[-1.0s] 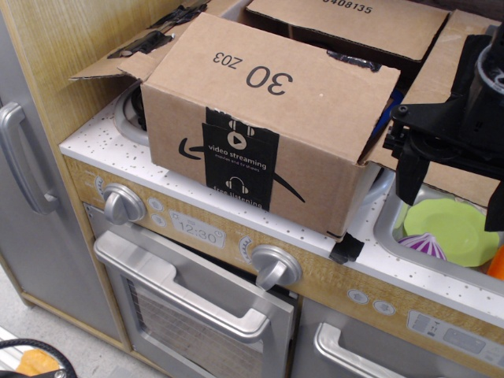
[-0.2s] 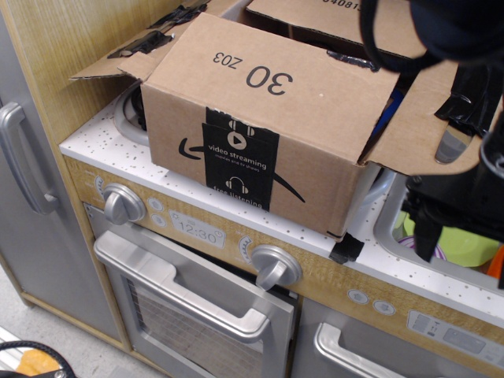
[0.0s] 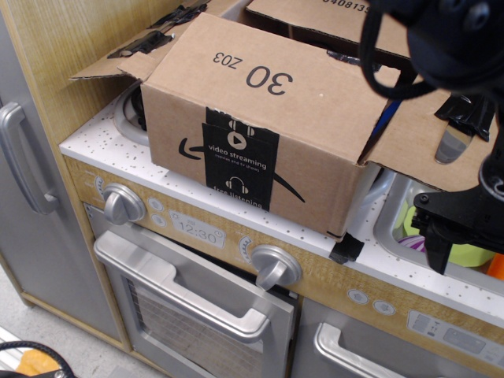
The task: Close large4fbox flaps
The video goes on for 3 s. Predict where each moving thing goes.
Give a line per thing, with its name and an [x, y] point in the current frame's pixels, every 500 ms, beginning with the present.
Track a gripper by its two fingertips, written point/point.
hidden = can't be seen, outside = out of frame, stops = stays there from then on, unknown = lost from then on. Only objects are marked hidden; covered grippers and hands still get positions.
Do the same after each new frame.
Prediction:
brown cardboard box: [285, 102] [288, 102] [295, 101] [299, 99] stops
black gripper: [439, 273]/[502, 302] [456, 235]/[502, 270] [461, 187]/[502, 232] [440, 155]/[494, 201] [395, 100]/[444, 147] [362, 103]/[411, 144] [337, 102]/[387, 135]

